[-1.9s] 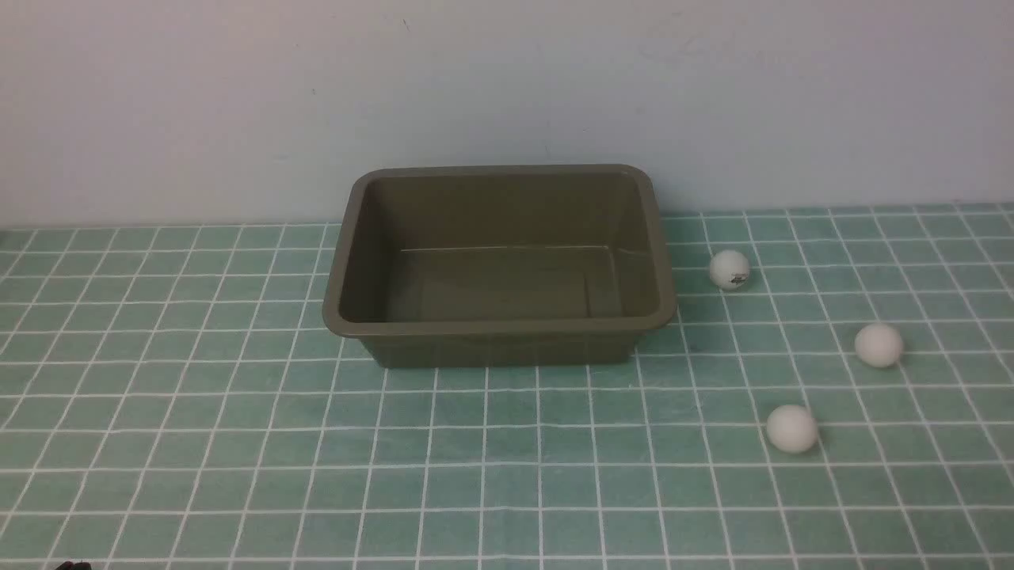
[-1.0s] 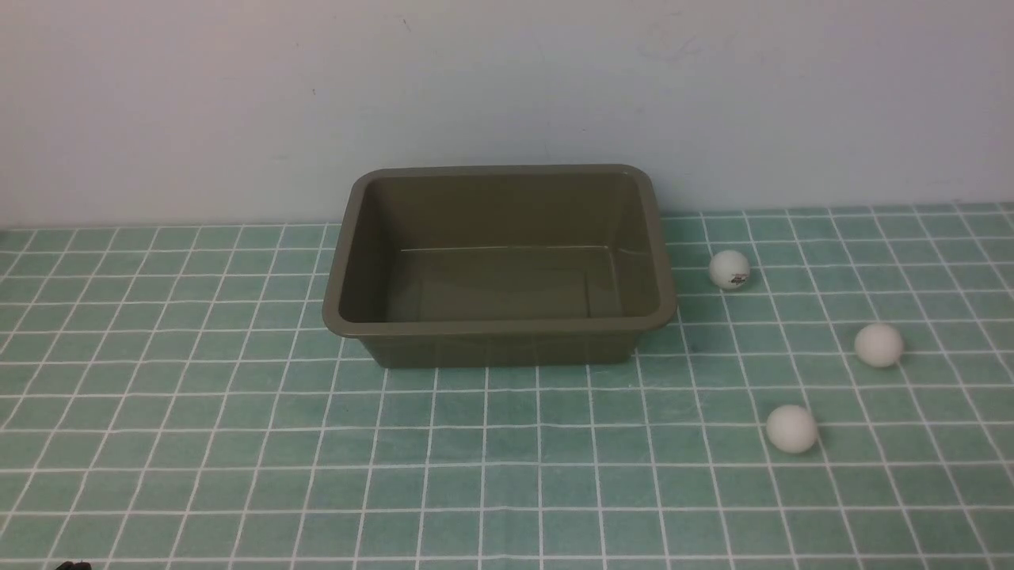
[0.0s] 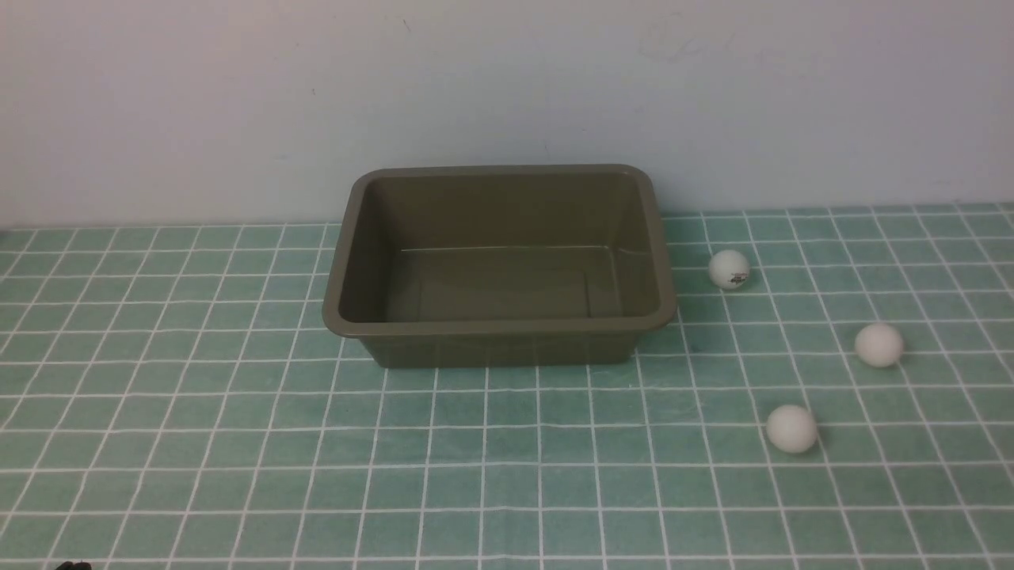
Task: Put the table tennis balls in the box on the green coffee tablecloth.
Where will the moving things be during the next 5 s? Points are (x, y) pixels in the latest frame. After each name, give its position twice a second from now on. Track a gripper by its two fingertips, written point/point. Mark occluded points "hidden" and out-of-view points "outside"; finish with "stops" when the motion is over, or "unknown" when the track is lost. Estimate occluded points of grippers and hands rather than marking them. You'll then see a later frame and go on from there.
robot's right gripper: outside outside outside outside (939, 359)/(939, 359) (840, 360)/(841, 360) (817, 378)/(835, 368) (773, 400)/(842, 369) (769, 427)/(834, 404) (773, 441)/(818, 425) (773, 403)/(813, 389)

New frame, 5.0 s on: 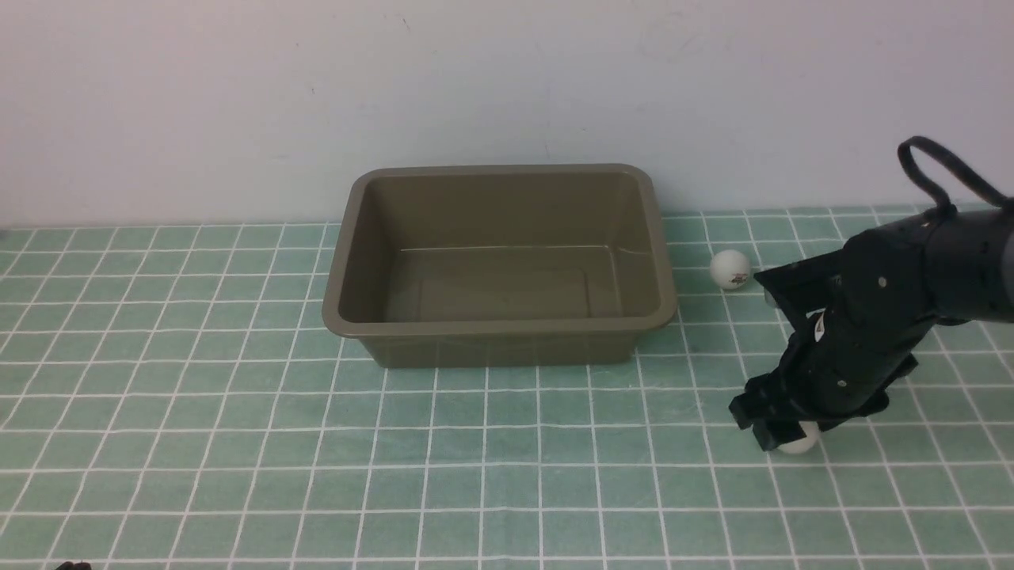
white table tennis ball: (794, 431) (791, 359) (623, 239) (592, 253) (562, 267) (533, 272) (521, 251) (534, 244) (560, 246) (564, 249) (534, 250)
robot's right gripper: (773, 403)/(813, 389) (680, 256)/(720, 242) (572, 255)/(608, 239) (556, 286)/(595, 268) (566, 267)/(610, 244) (673, 162)/(725, 143) (723, 202)/(775, 192) (700, 243)/(749, 238) (701, 270)/(749, 263) (709, 268)/(750, 262) (717, 267)/(756, 261)

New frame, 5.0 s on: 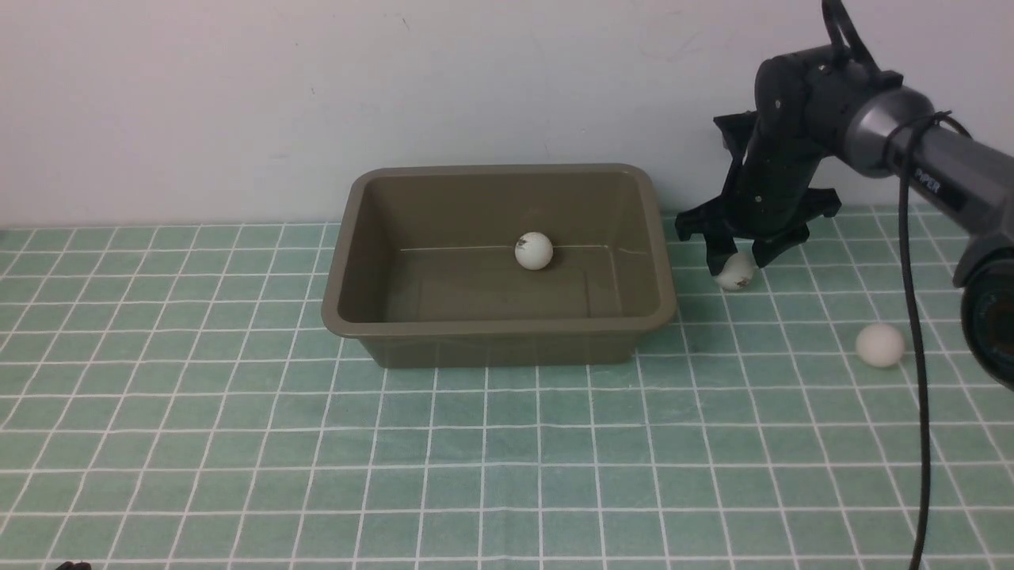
white table tennis ball: (734, 269) (735, 269) (738, 247) (675, 188) (606, 256) (575, 301) (553, 287) (534, 279) (522, 283) (515, 291) (510, 300)
robot's right gripper: (717, 267)/(756, 261) (720, 267)/(753, 262) (724, 249)/(757, 242) (665, 186)/(699, 181) (563, 273)/(594, 262) (561, 285)/(598, 271) (664, 125)/(708, 112) (877, 237)/(930, 229) (863, 302)/(911, 293) (851, 329)/(905, 320) (867, 352)/(922, 347)

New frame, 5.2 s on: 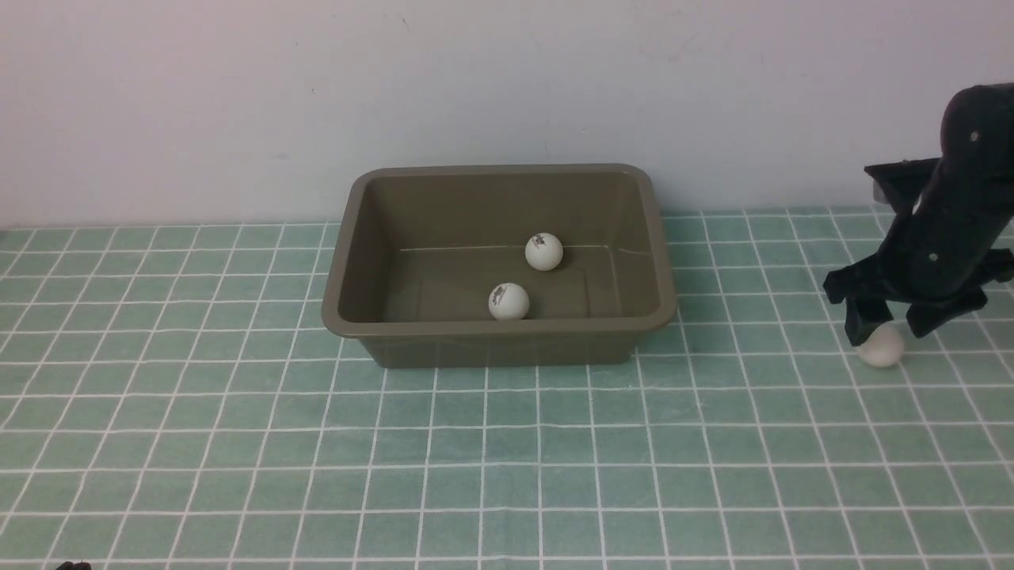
white table tennis ball: (879, 345) (879, 339) (877, 321) (770, 294) (625, 263) (587, 286) hidden hidden hidden (532, 330) (524, 329)
robot's right gripper: (865, 351)/(912, 348) (870, 351)/(906, 349) (837, 286)/(872, 286) (683, 217)/(715, 212) (586, 245)/(617, 235) (581, 274)/(611, 264) (580, 279)/(616, 265) outside outside outside outside

